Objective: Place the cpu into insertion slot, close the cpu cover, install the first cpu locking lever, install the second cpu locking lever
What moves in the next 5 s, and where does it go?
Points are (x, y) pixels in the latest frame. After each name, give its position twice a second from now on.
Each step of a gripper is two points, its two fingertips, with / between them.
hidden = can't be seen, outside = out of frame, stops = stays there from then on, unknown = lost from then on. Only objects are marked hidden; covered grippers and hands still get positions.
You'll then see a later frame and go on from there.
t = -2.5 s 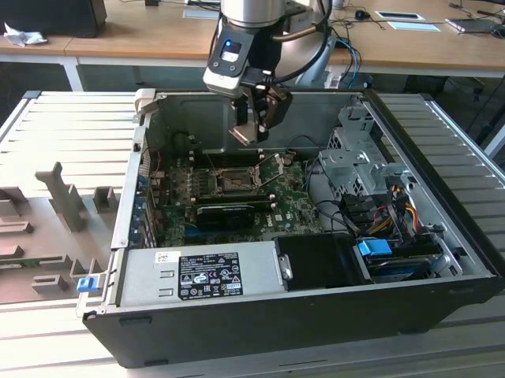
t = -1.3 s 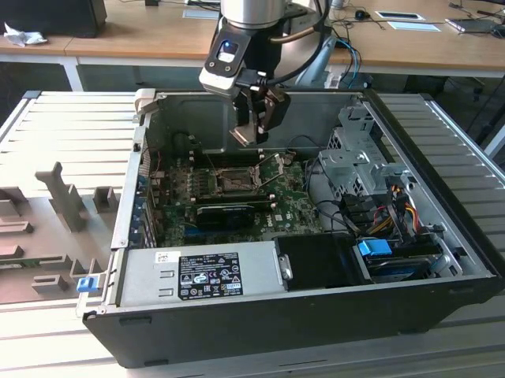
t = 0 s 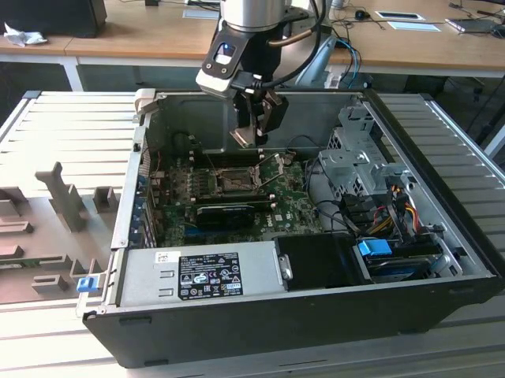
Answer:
silver CPU chip: (246, 136) (246, 139) (245, 141) (245, 143) (245, 144) (245, 146) (245, 147) (245, 149) (245, 151) stops
gripper: (259, 153)/(244, 137) (258, 155)/(244, 139) (258, 157)/(244, 141) (258, 158)/(244, 143) (258, 159)/(244, 144) (258, 160)/(244, 145) (258, 162)/(244, 146) (258, 164)/(244, 148) (257, 165)/(244, 150) (257, 169)/(244, 153) (256, 170)/(246, 154)

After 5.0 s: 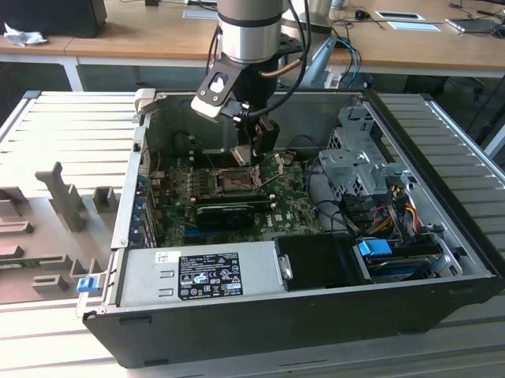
silver CPU chip: (245, 154) (245, 155) (245, 157) (245, 158) (245, 158) (244, 159) (244, 162) (244, 167) (244, 171) stops
gripper: (256, 170)/(246, 154) (256, 171)/(246, 154) (256, 172)/(246, 155) (255, 173)/(246, 157) (255, 174)/(246, 157) (254, 175)/(246, 158) (253, 179)/(246, 162) (252, 184)/(247, 167) (251, 188)/(249, 170) stops

